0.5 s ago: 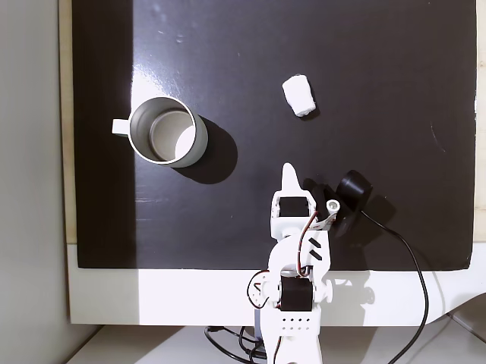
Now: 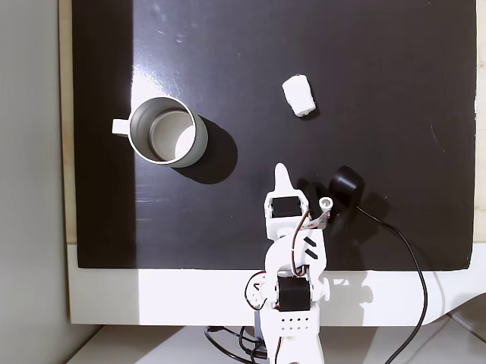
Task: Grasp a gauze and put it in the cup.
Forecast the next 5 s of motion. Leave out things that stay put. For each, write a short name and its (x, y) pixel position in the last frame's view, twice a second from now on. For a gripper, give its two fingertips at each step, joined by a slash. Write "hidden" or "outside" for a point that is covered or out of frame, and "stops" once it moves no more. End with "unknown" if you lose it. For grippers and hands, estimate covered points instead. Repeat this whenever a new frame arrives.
white robot gripper: (279, 165)/(282, 168) (291, 148)/(294, 151) (302, 131)/(306, 134) (310, 116)/(316, 119) (304, 109)/(319, 113) (298, 101)/(321, 107) (292, 97)/(317, 103) (287, 99)/(308, 104) (288, 106)/(307, 111) (289, 114)/(307, 119) (230, 127)/(248, 133)

